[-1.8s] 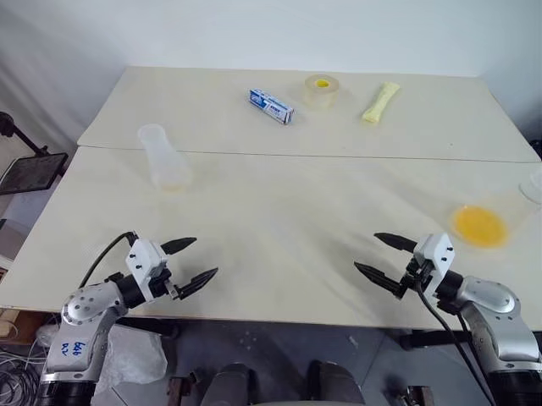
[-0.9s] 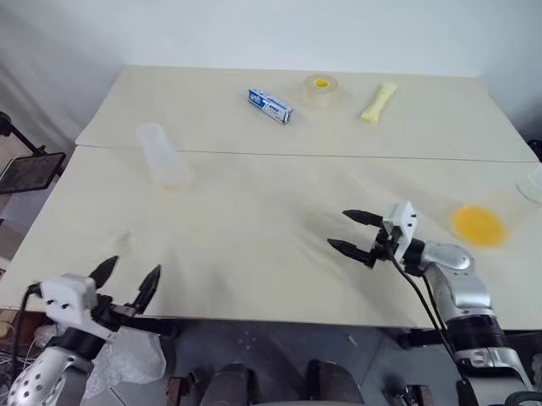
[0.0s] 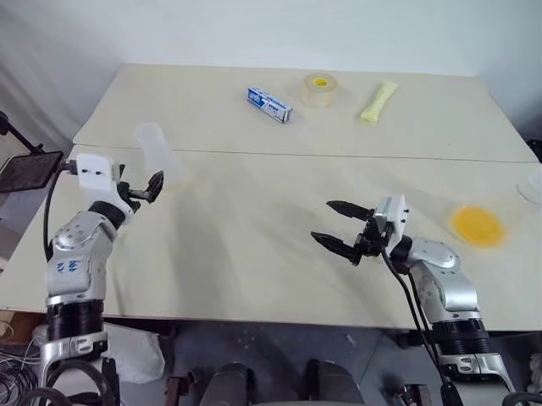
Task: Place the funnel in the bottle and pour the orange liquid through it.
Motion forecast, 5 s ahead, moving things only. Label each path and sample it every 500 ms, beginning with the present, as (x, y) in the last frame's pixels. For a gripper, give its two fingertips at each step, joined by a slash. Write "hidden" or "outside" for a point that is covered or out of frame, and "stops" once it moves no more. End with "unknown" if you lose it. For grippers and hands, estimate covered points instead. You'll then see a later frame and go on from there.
translucent white conical bottle: (164, 159) (162, 158) (208, 161) (272, 166) (313, 185) (319, 200) (323, 211) stops
left gripper: (124, 164)/(163, 171) (133, 148)/(171, 153) (191, 146)/(223, 155) (266, 149)/(290, 165) (314, 166)/(332, 188) (321, 178)/(337, 208) (310, 187)/(326, 218) (232, 186)/(260, 212) (155, 186)/(193, 206) (128, 204)/(170, 218) (85, 226)/(133, 231)
right gripper: (326, 202)/(311, 233) (326, 195)/(310, 226) (343, 195)/(324, 226) (367, 198)/(344, 229) (384, 202)/(357, 233) (387, 203)/(359, 234) (387, 205)/(360, 236) (376, 212)/(356, 244) (365, 219)/(353, 252) (362, 218)/(351, 252) (354, 217)/(345, 251)

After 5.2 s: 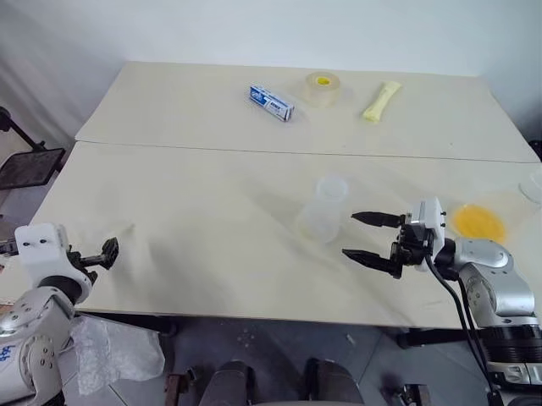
clear plastic funnel: (112, 236) (116, 233) (183, 177) (255, 138) (282, 143) (304, 150) (314, 157) (322, 164) (332, 179) stops
left gripper: (64, 236)/(116, 238) (108, 228)/(123, 228) (180, 175)/(185, 176) (249, 137)/(252, 140) (275, 148)/(276, 152) (300, 156)/(300, 161) (313, 166)/(312, 171) (323, 168)/(317, 180) (333, 151)/(312, 190) (310, 109)/(304, 160) (263, 173)/(267, 206)
right gripper: (351, 216)/(342, 250) (354, 220)/(344, 255) (368, 212)/(353, 245) (384, 199)/(362, 231) (390, 188)/(363, 220) (390, 189)/(361, 222) (391, 200)/(362, 231) (394, 207)/(363, 237) (398, 210)/(366, 240) (417, 216)/(381, 241) (490, 242)/(440, 250)

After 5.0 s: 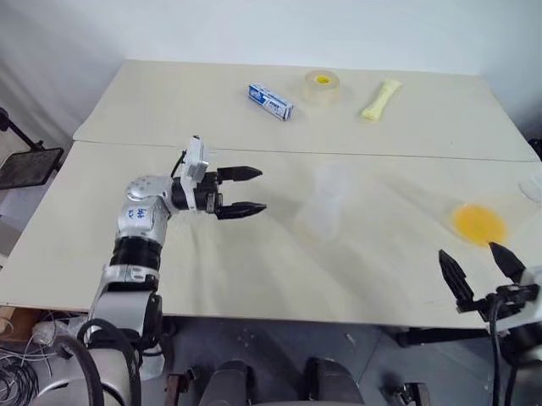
large clear conical flask: (500, 208) (497, 206) (497, 206) (495, 200) (497, 200) (500, 203) (502, 201) (444, 170) (415, 146) (409, 118) (408, 106)
left gripper: (263, 173)/(267, 206) (266, 181)/(268, 217) (264, 182)/(270, 220) (262, 180)/(269, 217) (262, 180)/(269, 217) (261, 179)/(269, 217) (262, 179)/(269, 217) (261, 179)/(265, 217) (257, 172)/(261, 211) stops
right gripper: (490, 242)/(440, 250) (533, 245)/(480, 245) (540, 195)/(499, 194) (540, 178)/(502, 175) (540, 175)/(501, 173) (540, 176)/(506, 174) (540, 167)/(517, 167) (471, 134)/(433, 144) (401, 113)/(372, 142) (369, 104)/(352, 144) (359, 110)/(349, 148)

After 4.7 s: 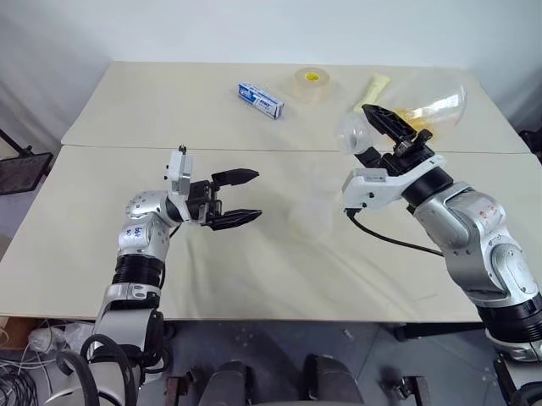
large clear conical flask: (409, 107) (407, 106) (404, 104) (402, 101) (403, 98) (405, 92) (405, 86) (404, 93) (426, 113) (452, 141) (450, 179)
left gripper: (259, 173)/(263, 211) (260, 173)/(263, 211) (260, 173)/(263, 210) (260, 173)/(263, 210) (259, 173)/(262, 211) (256, 173)/(258, 211) (251, 173)/(253, 210) (250, 172)/(252, 209) (251, 171)/(255, 207) (253, 169)/(261, 204) (254, 168)/(265, 201)
right gripper: (362, 105)/(350, 145) (356, 114)/(348, 151) (350, 120)/(347, 156) (347, 121)/(346, 156) (346, 121)/(346, 155) (346, 119)/(348, 152) (346, 115)/(349, 148) (350, 112)/(348, 148) (414, 101)/(393, 126) (481, 108)/(443, 114) (486, 140)/(443, 142)

